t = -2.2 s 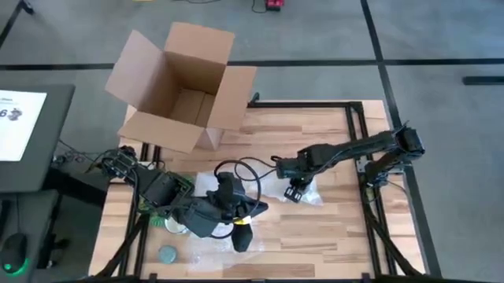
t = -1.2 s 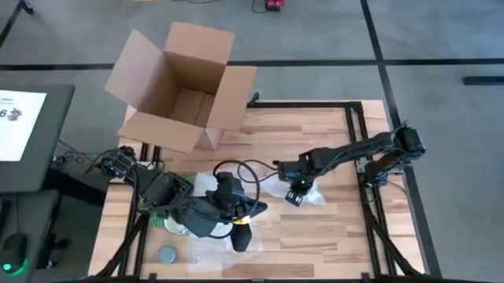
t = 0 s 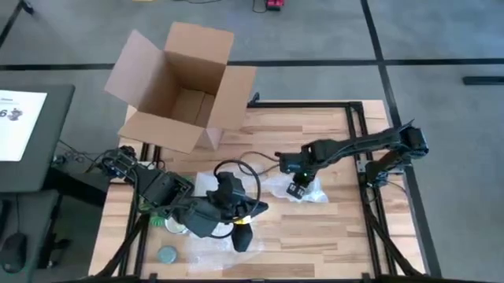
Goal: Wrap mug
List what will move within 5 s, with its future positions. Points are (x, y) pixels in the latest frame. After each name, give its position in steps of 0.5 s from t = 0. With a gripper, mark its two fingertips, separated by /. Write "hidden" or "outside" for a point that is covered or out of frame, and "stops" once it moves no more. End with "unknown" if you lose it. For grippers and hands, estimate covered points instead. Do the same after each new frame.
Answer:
right gripper: (299, 182)/(301, 186) (300, 184)/(302, 187) (301, 186)/(303, 189) (302, 187)/(304, 190) (301, 185)/(303, 188) (300, 182)/(302, 186) (302, 188)/(304, 191) (307, 181)/(309, 184) (308, 186)/(309, 189) (310, 184)/(312, 187) (307, 182)/(308, 185)

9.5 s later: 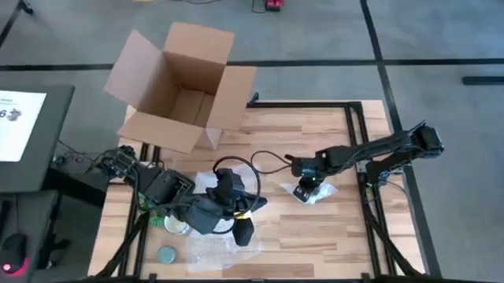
bubble-wrapped mug: (310, 191) (311, 190) (312, 190) (309, 191) (300, 195) (299, 194) (305, 189) (310, 185) (303, 153) (295, 121) (286, 115)
cardboard box: (183, 93) (183, 93) (183, 93) (183, 93) (183, 93) (183, 93) (183, 93) (183, 93) (212, 105) (241, 117) (249, 126)
bubble wrap sheet: (225, 217) (225, 217) (225, 217) (225, 217) (225, 217) (225, 217) (225, 217) (225, 217) (226, 221) (226, 224) (225, 228)
left gripper: (267, 199)/(266, 202) (267, 199)/(266, 202) (267, 199)/(266, 202) (266, 197)/(265, 200) (262, 193)/(261, 196) (247, 174)/(246, 178) (225, 146)/(224, 152) (203, 118)/(202, 126) (220, 139)/(217, 144) (236, 159)/(232, 163) (241, 172)/(237, 175)
right gripper: (309, 184)/(313, 193) (308, 185)/(312, 193) (308, 186)/(311, 193) (305, 188)/(308, 194) (299, 192)/(302, 196) (300, 191)/(303, 195) (306, 186)/(308, 191) (313, 182)/(314, 186) (312, 155)/(313, 160) (310, 128)/(311, 134) (293, 121)/(295, 127)

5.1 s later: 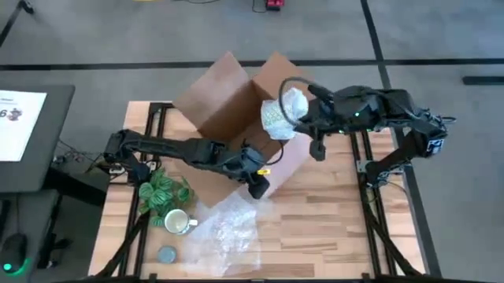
bubble-wrapped mug: (284, 115) (285, 121) (277, 128) (266, 152) (262, 146) (266, 143) (270, 144) (259, 138) stops
cardboard box: (249, 128) (253, 134) (255, 138) (255, 138) (255, 138) (255, 138) (255, 137) (257, 136) (260, 133) stops
left gripper: (241, 175)/(237, 178) (249, 164)/(239, 174) (261, 143)/(250, 160) (253, 149)/(252, 162) (248, 146)/(250, 161) (241, 140)/(243, 157) (234, 130)/(235, 147) (218, 122)/(223, 138) (223, 129)/(228, 144) (226, 135)/(231, 149) (223, 143)/(225, 158)
right gripper: (289, 121)/(291, 127) (289, 126)/(291, 132) (280, 132)/(281, 138) (266, 152)/(269, 156) (263, 144)/(266, 148) (269, 140)/(271, 144) (272, 141)/(274, 145) (258, 134)/(261, 138) (255, 133)/(258, 138) (251, 130)/(255, 139) (249, 129)/(254, 142)

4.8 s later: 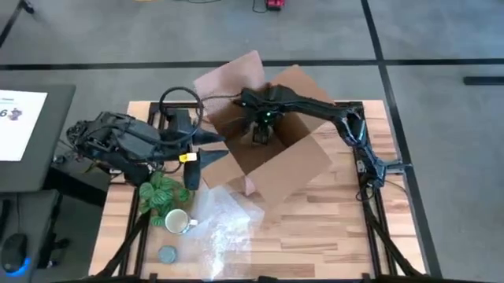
bubble-wrapped mug: (257, 136) (257, 137) (256, 139) (256, 140) (281, 131) (306, 122) stops
cardboard box: (261, 130) (260, 130) (258, 129) (257, 129) (282, 118) (308, 107) (306, 110) stops
left gripper: (225, 138)/(229, 153) (219, 151)/(219, 166) (213, 164)/(210, 179) (207, 176)/(200, 192) (204, 170)/(195, 184) (200, 164)/(191, 176) (193, 187)/(182, 200) (197, 211)/(184, 224) (211, 227)/(197, 241) (212, 229)/(203, 239) (215, 227)/(212, 231)
right gripper: (247, 126)/(252, 140) (253, 134)/(258, 145) (259, 141)/(264, 150) (265, 149)/(269, 155) (283, 141)/(286, 146) (300, 132)/(302, 138) (290, 125)/(297, 136) (283, 132)/(289, 146) (285, 148)/(287, 169) (297, 167)/(302, 191) (312, 200)/(318, 213)

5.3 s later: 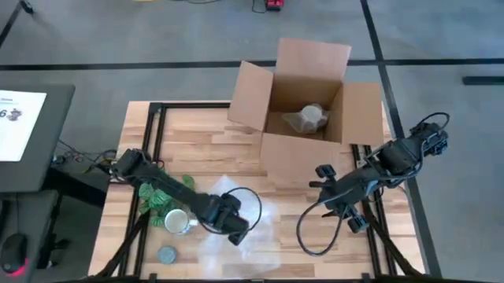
bubble wrap sheet: (237, 228) (241, 226) (241, 226) (241, 223) (240, 214) (240, 203) (240, 200) (239, 203) (239, 203) (241, 201) (248, 193)
left gripper: (224, 223)/(220, 227) (232, 236)/(223, 243) (228, 261)/(215, 270) (227, 261)/(219, 267) (227, 251)/(222, 255) (229, 216)/(225, 219) (237, 215)/(229, 221) (249, 248)/(235, 258) (249, 248)/(241, 255) (247, 241)/(243, 244) (229, 187)/(226, 191)

